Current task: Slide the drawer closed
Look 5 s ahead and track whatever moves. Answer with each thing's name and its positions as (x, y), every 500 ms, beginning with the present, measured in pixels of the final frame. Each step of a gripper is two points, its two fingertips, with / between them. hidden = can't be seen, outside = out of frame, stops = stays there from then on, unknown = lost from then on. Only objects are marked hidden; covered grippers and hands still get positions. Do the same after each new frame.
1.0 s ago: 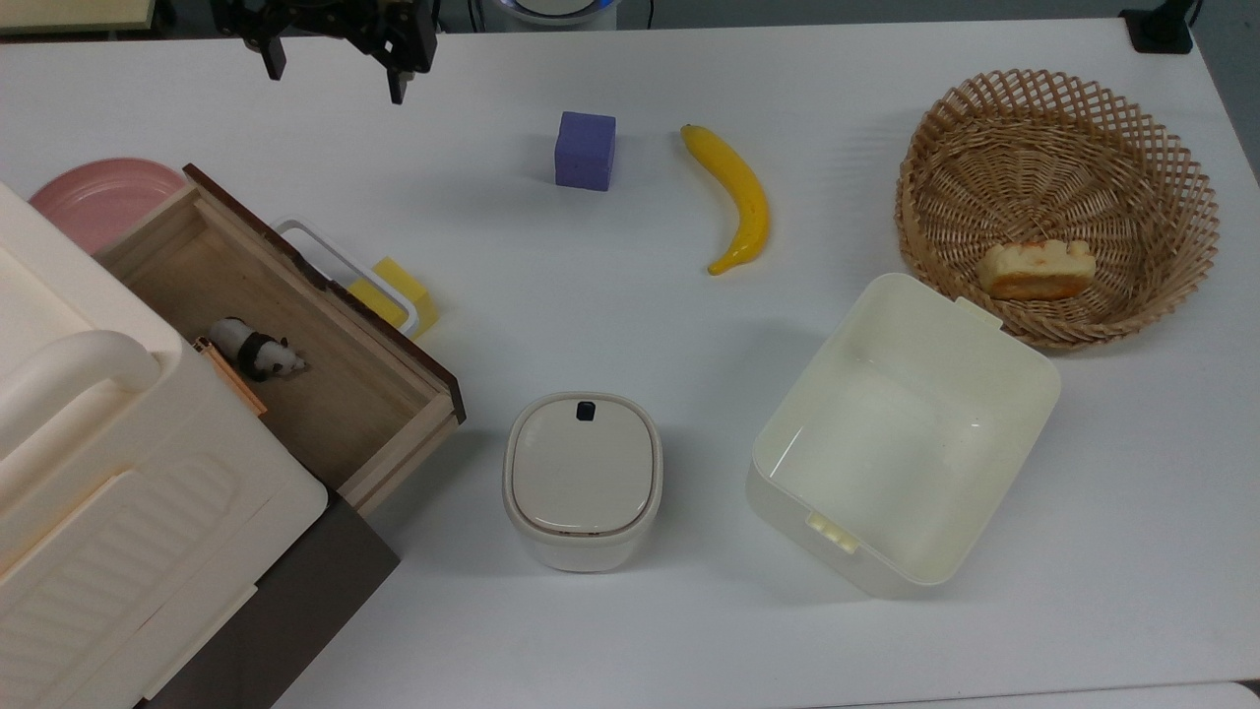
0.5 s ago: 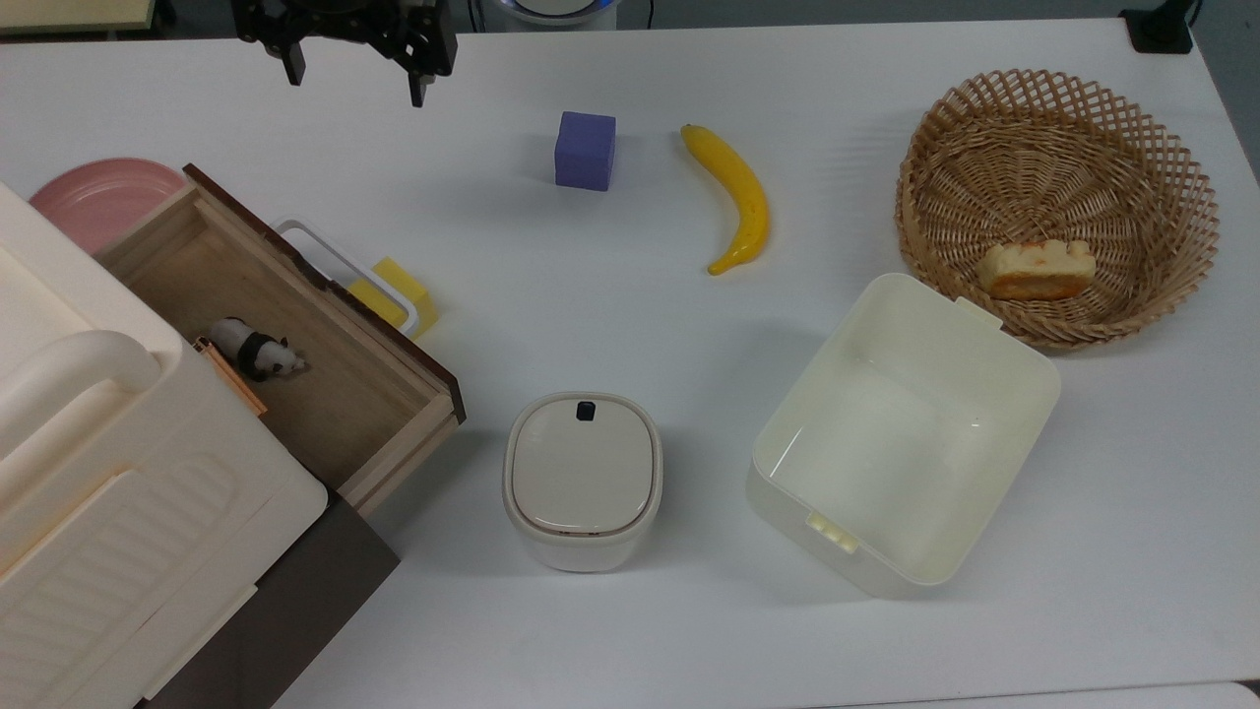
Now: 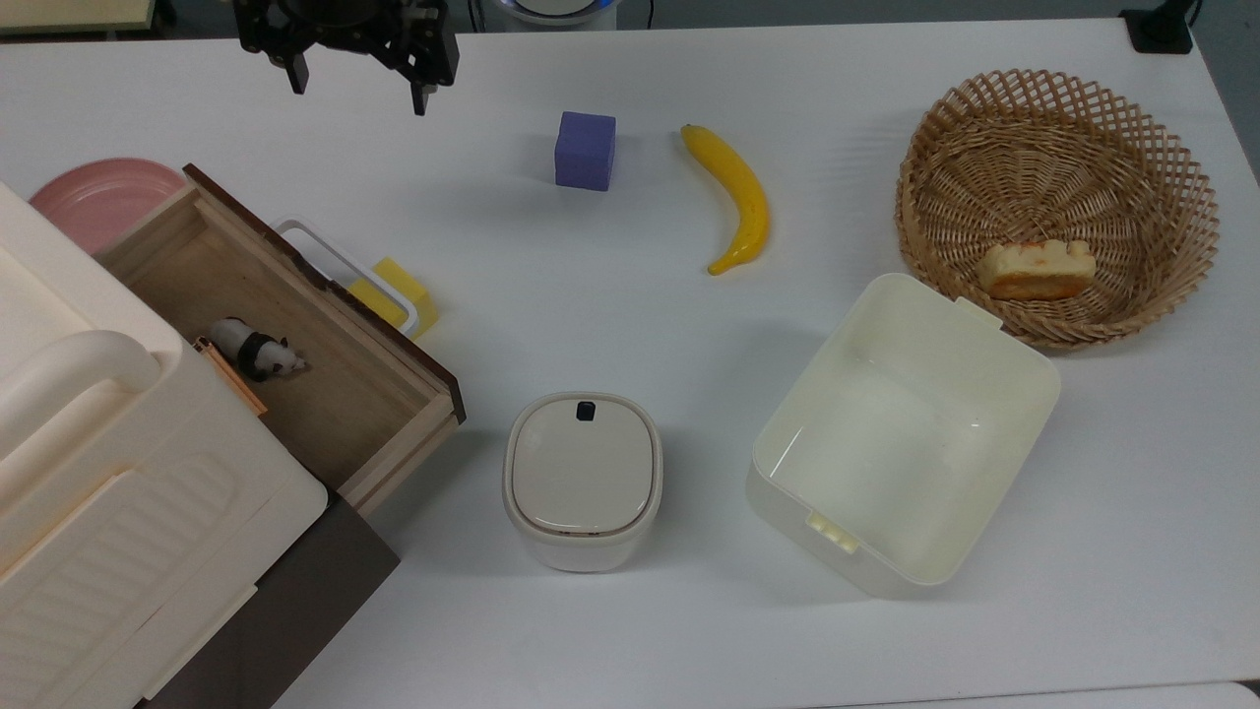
gripper: (309, 89)/(417, 107) (294, 85)/(402, 105) (278, 84)/(387, 106) (284, 82)/(390, 109) (305, 100)/(410, 125) (322, 100)/(429, 124) (342, 103)/(448, 125) stops

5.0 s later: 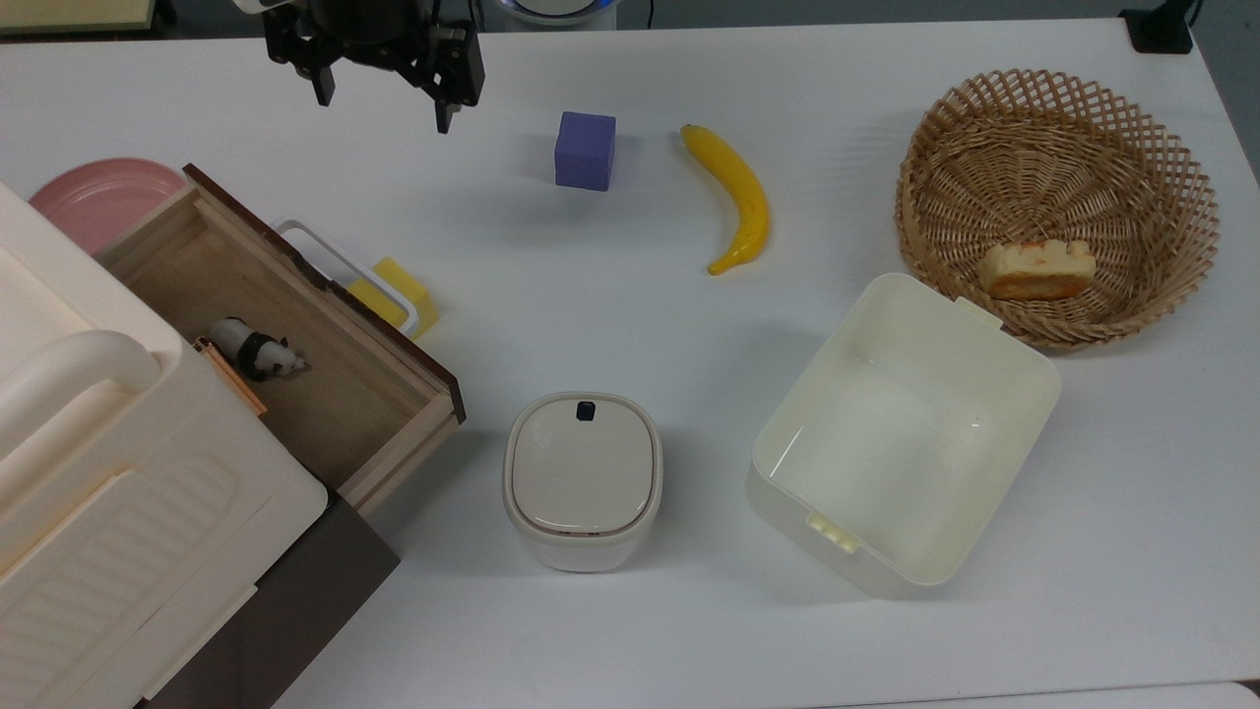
wooden drawer with white handle: (272, 343) (272, 343) (272, 343) (272, 343) (272, 343) (267, 346) (244, 365) (189, 409) (157, 440) stops
toy panda: (256, 351) (256, 351) (256, 351) (256, 351) (256, 351) (252, 354) (236, 366) hidden hidden hidden hidden
gripper: (334, 101)/(440, 124) (336, 101)/(443, 117) (340, 112)/(447, 126) (353, 170)/(449, 181) (369, 211)/(419, 225) (355, 255)/(394, 275) (331, 274)/(369, 296) (271, 313)/(307, 338) (226, 333)/(261, 361) (315, 248)/(375, 269) (409, 140)/(513, 154)

